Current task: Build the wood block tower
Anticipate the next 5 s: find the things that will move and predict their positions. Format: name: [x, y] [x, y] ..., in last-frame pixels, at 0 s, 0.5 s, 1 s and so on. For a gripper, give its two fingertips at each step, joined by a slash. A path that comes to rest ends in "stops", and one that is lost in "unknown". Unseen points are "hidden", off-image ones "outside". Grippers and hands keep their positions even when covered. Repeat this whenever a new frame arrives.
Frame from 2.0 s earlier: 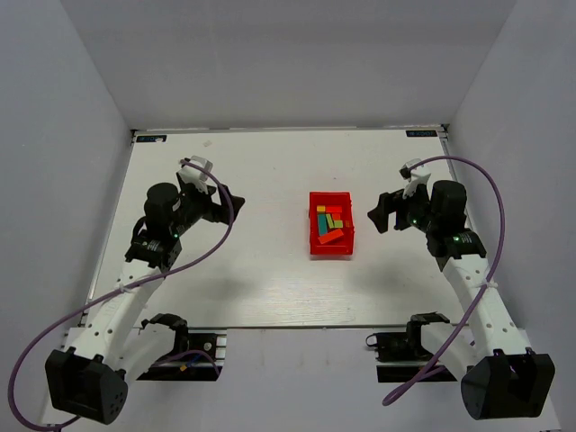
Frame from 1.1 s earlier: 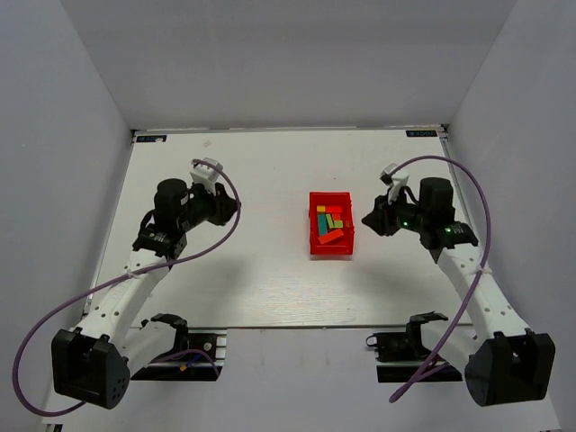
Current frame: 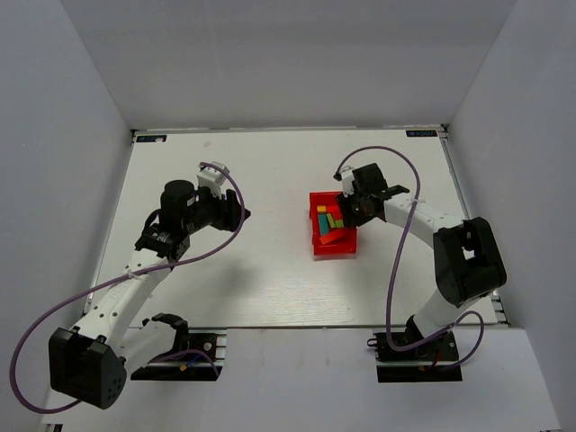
red plastic bin: [333, 224] [337, 221] [336, 207] [350, 190] [343, 192] [340, 194] [342, 193] [341, 189] [360, 151] [373, 179] [378, 187]
red arch block: [333, 236] [343, 234] hidden hidden [319, 226] stops
red rectangular block: [334, 209] [328, 208] hidden hidden hidden [301, 221] stops
small red cube: [337, 216] [337, 211] hidden hidden [298, 236] stops
long teal block: [323, 224] [327, 227] [335, 204] hidden hidden hidden [316, 220] stops
small yellow cube: [321, 209] [317, 213] [326, 194] hidden hidden hidden [310, 202] [305, 199] stops
green rectangular block: [330, 220] [333, 219] hidden hidden hidden [305, 239] stops
small green cube: [339, 223] [342, 217] hidden hidden [298, 248] stops
robot's right gripper: [346, 224]/[354, 219] [351, 214]/[353, 213] [356, 190]/[358, 189] [350, 184]/[350, 182] [344, 184]/[342, 180] [348, 188]/[345, 178] [352, 186]/[352, 183] [349, 183]/[348, 180] [381, 144]/[385, 142] [395, 180]/[400, 179] [388, 196]/[409, 193]

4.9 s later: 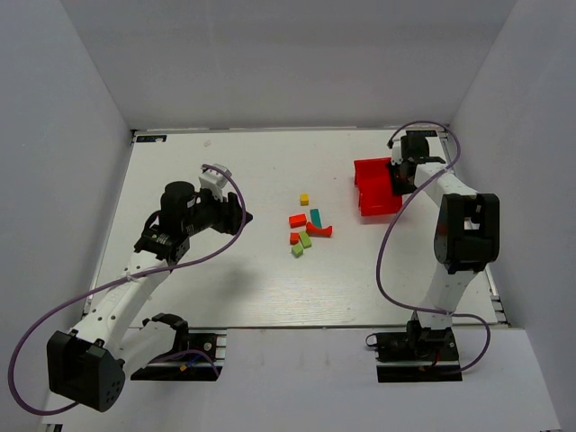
red arch block: [319, 230] [319, 230] [319, 230] [319, 230] [319, 230] [318, 230] [317, 230] [317, 230] [317, 230] [312, 224] [305, 219]
robot's left gripper: [237, 208]/[252, 216] [241, 214]/[256, 221] [267, 221]/[268, 221] [259, 210]/[274, 217] [259, 212]/[273, 218] [259, 210]/[274, 216] [260, 210]/[275, 216] [260, 210]/[275, 216] [260, 210]/[275, 216] [260, 210]/[275, 216] [266, 210]/[282, 223]
robot's right gripper: [395, 194]/[400, 193] [387, 188]/[413, 183] [366, 193]/[366, 193] [326, 222]/[328, 212] [315, 217]/[317, 211] [313, 227]/[315, 219] [314, 230]/[315, 222] [314, 233]/[315, 225] [314, 231]/[314, 229] [309, 224]/[310, 223] [303, 219]/[303, 218]

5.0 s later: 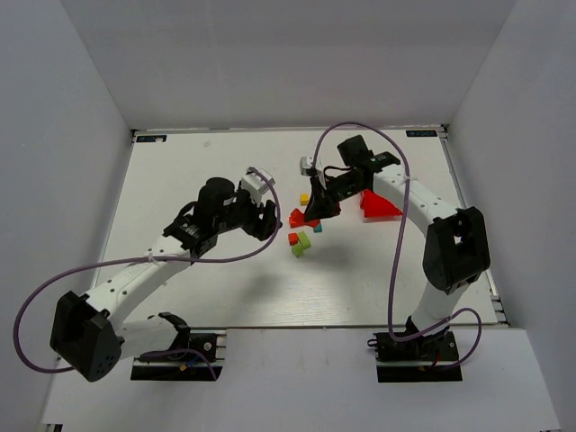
red arch block: [305, 219] [305, 226] [304, 232] [306, 238] [306, 244] [303, 246] [302, 248] [301, 248] [301, 244] hidden [284, 198]
robot's left gripper: [266, 210]/[282, 223] [270, 205]/[285, 222] [277, 210]/[288, 232] [283, 225]/[289, 250] [286, 225]/[289, 250] [294, 231]/[295, 254] [297, 241]/[297, 254] [298, 242]/[298, 252] [292, 237]/[294, 247] [283, 211]/[287, 220] [281, 192]/[285, 199]
robot's right gripper: [303, 219]/[303, 218] [301, 228]/[301, 227] [302, 233]/[302, 232] [304, 237]/[304, 236] [304, 244]/[303, 243] [300, 246]/[299, 245] [299, 250]/[298, 249] [303, 257]/[294, 243] [310, 250]/[308, 225] [326, 215]/[326, 215] [332, 216]/[332, 216]

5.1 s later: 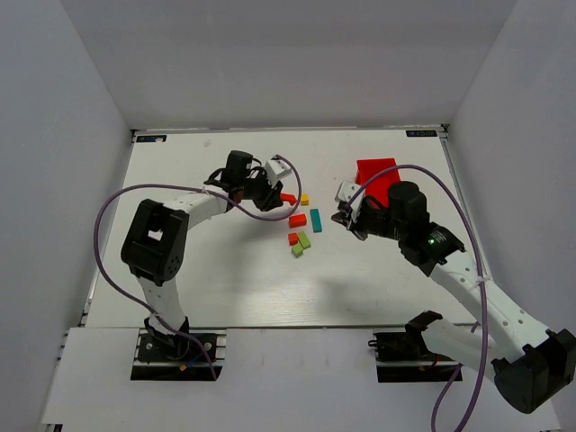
robot's left gripper: [278, 196]/[282, 203] [276, 197]/[280, 203] [280, 197]/[283, 203] [273, 198]/[278, 209] [256, 186]/[272, 204] [265, 182]/[265, 182] [276, 216]/[276, 216] [274, 217]/[274, 217] [276, 212]/[276, 212] [275, 210]/[275, 210] [274, 208]/[274, 208]

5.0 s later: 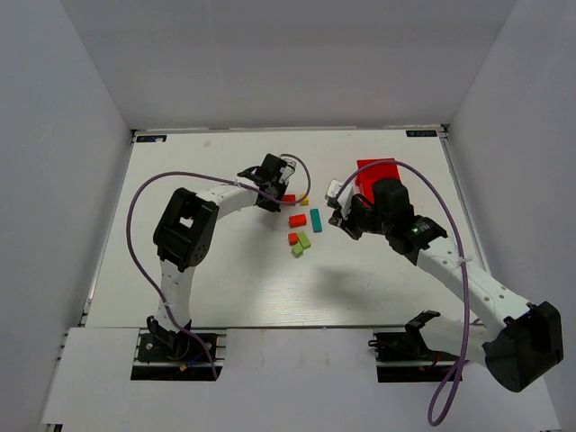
red rectangular block: [298, 220] [298, 220] [298, 220] [298, 220] [298, 220] [298, 220] [297, 220] [294, 216] [291, 207] [289, 192] [295, 188]
robot's left gripper: [274, 208]/[274, 208] [273, 210]/[273, 211] [224, 186]/[254, 193] [208, 194]/[239, 200] stops
robot's right gripper: [329, 220]/[329, 220] [329, 220]/[329, 220] [325, 229]/[330, 216] [309, 220]/[308, 207] [306, 222]/[304, 209] [305, 223]/[302, 208] [304, 224]/[301, 210] [302, 223]/[300, 217] [297, 210]/[297, 203] [297, 196]/[297, 189] [301, 192]/[302, 186]

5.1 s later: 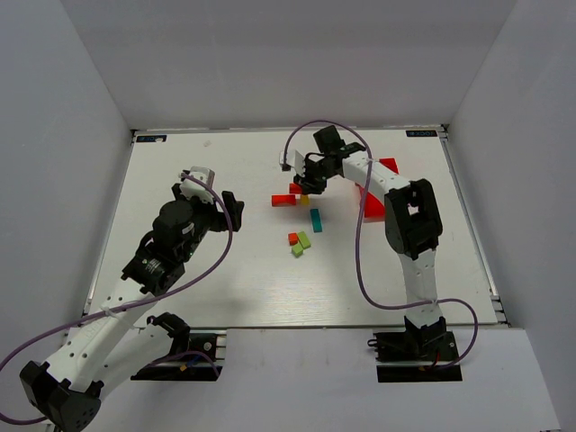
robot's right gripper: [303, 193]/[304, 186] [303, 197]/[303, 191] [303, 197]/[303, 191] [303, 199]/[303, 193] [303, 207]/[303, 185] [312, 204]/[314, 181] [315, 180]/[315, 180] [320, 187]/[331, 168] [314, 202]/[317, 199] [311, 213]/[322, 207] [312, 220]/[323, 214]

